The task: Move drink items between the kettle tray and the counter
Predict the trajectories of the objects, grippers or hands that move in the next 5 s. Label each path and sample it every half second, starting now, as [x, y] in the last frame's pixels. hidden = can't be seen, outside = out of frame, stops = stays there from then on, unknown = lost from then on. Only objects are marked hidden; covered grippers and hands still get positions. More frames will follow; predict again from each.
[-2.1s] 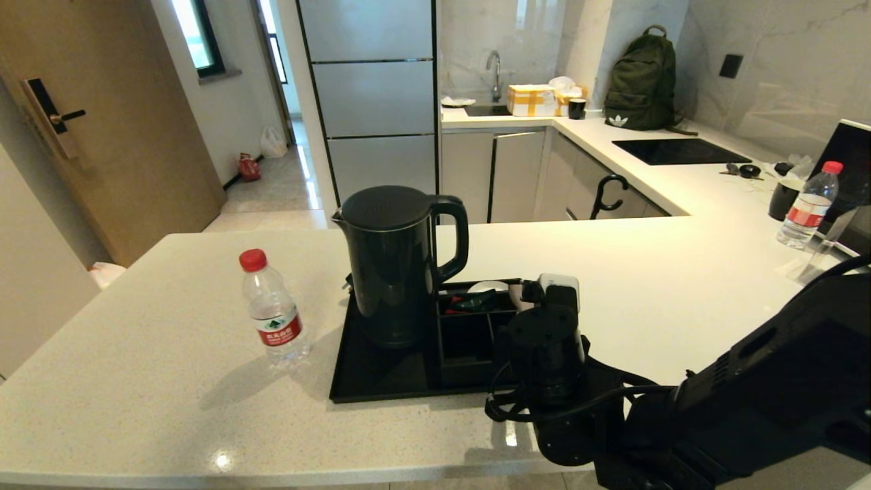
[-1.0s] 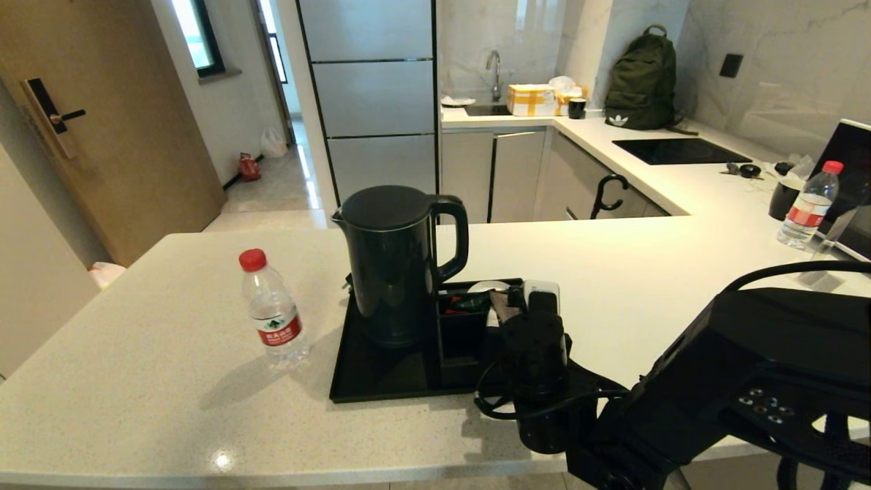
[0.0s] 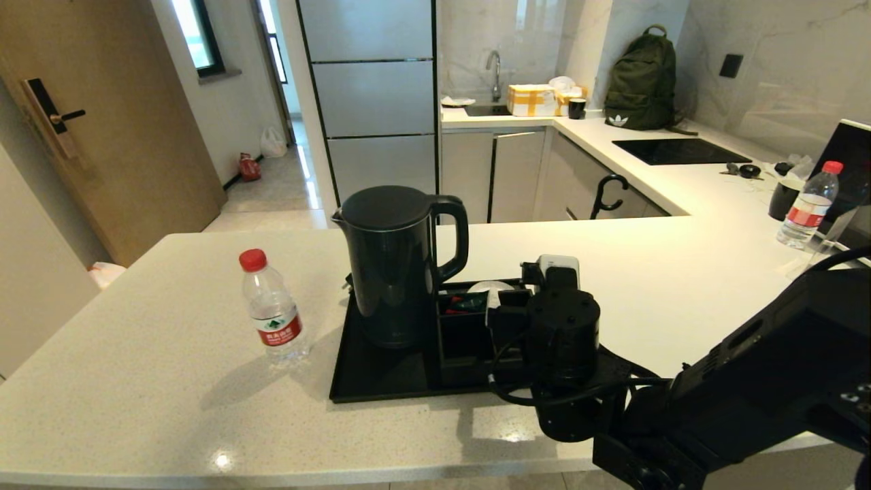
robot's left gripper: outside outside outside outside outside outside outside outside outside [121, 321] [225, 348]
robot's right gripper: [525, 300] [577, 278] [763, 251] outside outside outside outside outside stops

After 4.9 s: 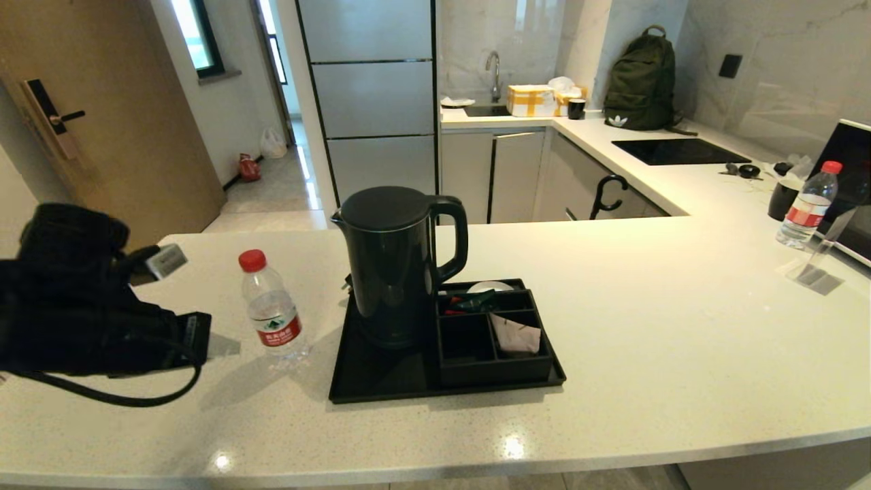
water bottle with red cap: [274, 310] [274, 310] [274, 310] [274, 309] [275, 309] [280, 306] [315, 305] [341, 308] [352, 313] [358, 321] [364, 328]
robot's left gripper: [212, 349] [227, 349] [238, 327] [266, 324] [273, 319] [277, 319] [306, 309] [340, 312] [349, 323] [356, 340] [358, 341]

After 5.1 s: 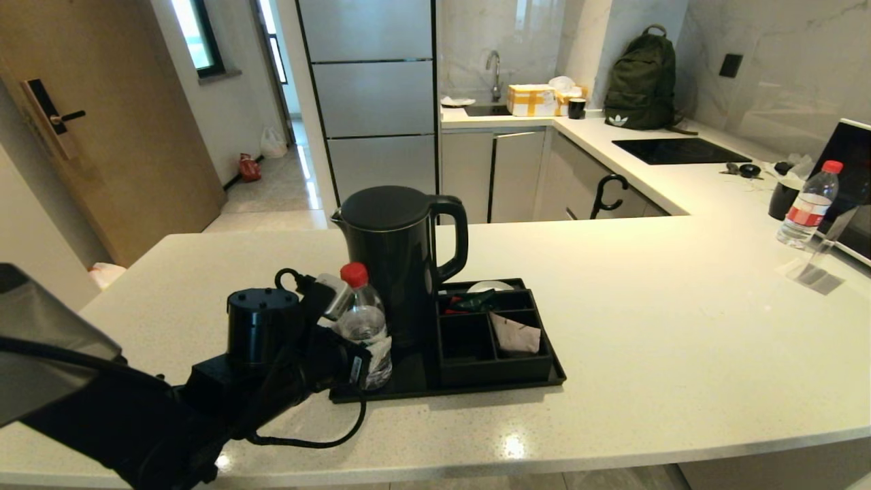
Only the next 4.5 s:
robot's left gripper: [359, 341] [358, 341] [322, 338] [259, 338] outside outside outside outside stops

